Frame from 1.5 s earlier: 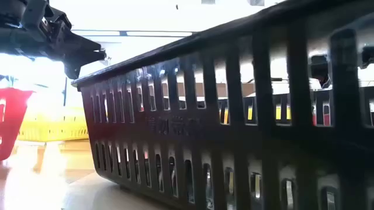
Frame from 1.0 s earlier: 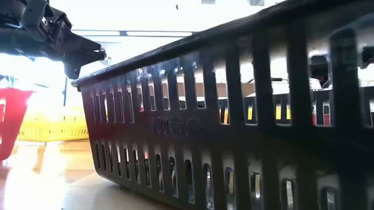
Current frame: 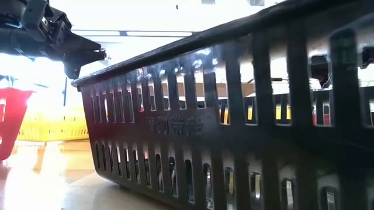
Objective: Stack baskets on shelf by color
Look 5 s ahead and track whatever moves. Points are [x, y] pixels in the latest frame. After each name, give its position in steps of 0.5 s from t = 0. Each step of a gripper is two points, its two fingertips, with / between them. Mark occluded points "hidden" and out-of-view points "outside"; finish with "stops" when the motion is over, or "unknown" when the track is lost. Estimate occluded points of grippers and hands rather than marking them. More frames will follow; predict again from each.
robot's right gripper: [286, 74]/[286, 78] [286, 74]/[286, 78] [286, 74]/[286, 78] [286, 73]/[286, 78] [284, 55]/[283, 61] [291, 41]/[291, 47] [307, 32]/[305, 40] [336, 53]/[335, 61] [346, 67]/[347, 74] [358, 91]/[357, 95] [372, 118]/[370, 120]

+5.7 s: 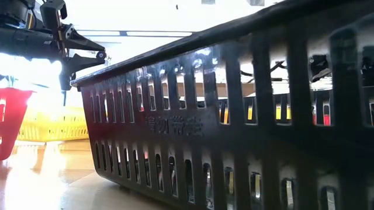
small black slotted basket: hidden [334, 80] [298, 61] [269, 47] [247, 38] [239, 47] [238, 59] [237, 69] [237, 70] stops
robot's left gripper: [105, 61]/[105, 50] [104, 65]/[105, 55] [104, 65]/[105, 55] [104, 65]/[105, 55] [104, 66]/[104, 56] [104, 66]/[104, 56] [104, 69]/[104, 59] [104, 69]/[104, 59] [104, 69]/[104, 59] [104, 69]/[104, 59] [103, 72]/[103, 63]
robot's right gripper: outside [326, 91]/[326, 91] [280, 49]/[280, 49] [245, 18]/[245, 18] [233, 32]/[233, 32] [231, 55]/[231, 55] [235, 62]/[235, 62] [237, 75]/[237, 75] [238, 75]/[237, 74] [234, 74]/[234, 73] [234, 71]/[234, 70]

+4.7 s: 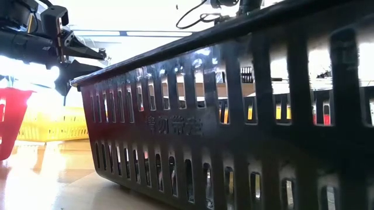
yellow slotted basket: [57, 124] [57, 124] [57, 124] [57, 124] [57, 124] [57, 124] [57, 124] [57, 124] [59, 112] [88, 51] [122, 14]
robot's left gripper: [103, 69]/[104, 59] [102, 73]/[103, 63] [102, 53]/[101, 44] [96, 18]/[92, 9] [70, 36]/[59, 21] [33, 60]/[13, 47] [28, 97]/[9, 92] [18, 119]/[2, 117] [13, 109]/[11, 109] [75, 28]/[74, 28] outside
robot's right gripper: [235, 73]/[235, 73] [231, 61]/[231, 61] [223, 39]/[224, 40] [221, 34]/[223, 34] [221, 33]/[223, 34] [220, 30]/[221, 32] stops

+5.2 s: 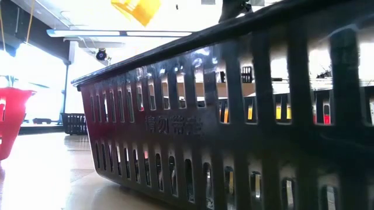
yellow slotted basket: [136, 2] [148, 2] hidden hidden hidden hidden hidden hidden hidden hidden hidden
robot's left gripper: outside [144, 12]/[144, 12] [147, 41]/[147, 41] [144, 57]/[144, 57] [140, 66]/[140, 66] [139, 67]/[139, 67] [140, 67]/[140, 67] [141, 67]/[140, 67] [145, 66]/[145, 66] [148, 49]/[148, 47] [135, 22]/[136, 18]
robot's right gripper: [219, 31]/[221, 33] [221, 33]/[223, 35] [221, 33]/[223, 35] [221, 33]/[223, 35] [221, 33]/[223, 35] [221, 33]/[223, 35] [221, 33]/[223, 35] [221, 33]/[223, 35] [221, 33]/[223, 35] [216, 29]/[218, 31] [204, 7]/[206, 14]

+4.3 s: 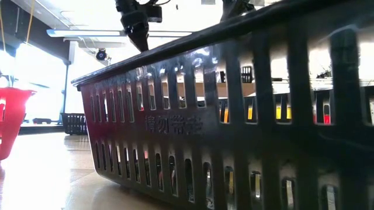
red slotted basket: [174, 130] [174, 130] [174, 130] [174, 130] [174, 130] [174, 130] [174, 130] [176, 116] [172, 68] [181, 30] [192, 28]
robot's left gripper: [149, 58]/[149, 57] [142, 32]/[143, 29] [130, 13]/[130, 9] [117, 16]/[117, 11] [104, 19]/[103, 13] [101, 14]/[99, 7] stops
robot's right gripper: [220, 32]/[222, 34] [209, 19]/[210, 22] outside/[196, 4] [182, 14]/[183, 26] [174, 62]/[176, 69] [167, 105]/[171, 107] [172, 130]/[176, 129] [182, 116]/[182, 116] [175, 60]/[175, 60] [184, 17]/[184, 17] [194, 31]/[194, 31]

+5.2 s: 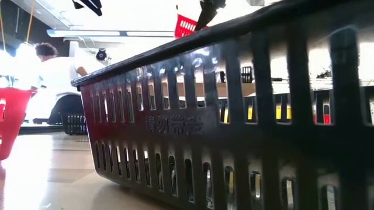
red slotted basket: [196, 36] [195, 51] [195, 65] [195, 71] stops
robot's left gripper: [101, 15]/[101, 9] [101, 17]/[102, 11] [101, 17]/[102, 11] [101, 17]/[102, 11] [101, 17]/[102, 11] [101, 17]/[102, 11] [101, 17]/[102, 11] [102, 22]/[106, 17] [95, 27]/[98, 23] [92, 38]/[92, 35] [79, 76]/[79, 77]
robot's right gripper: [196, 37]/[196, 37] [196, 57]/[196, 57] [197, 69]/[197, 69] [197, 73]/[197, 73] [195, 72]/[195, 72] [193, 72]/[194, 72] [188, 70]/[190, 70] [187, 58]/[190, 59] [188, 35]/[191, 36] [195, 33]/[197, 34] [197, 35]/[199, 36]

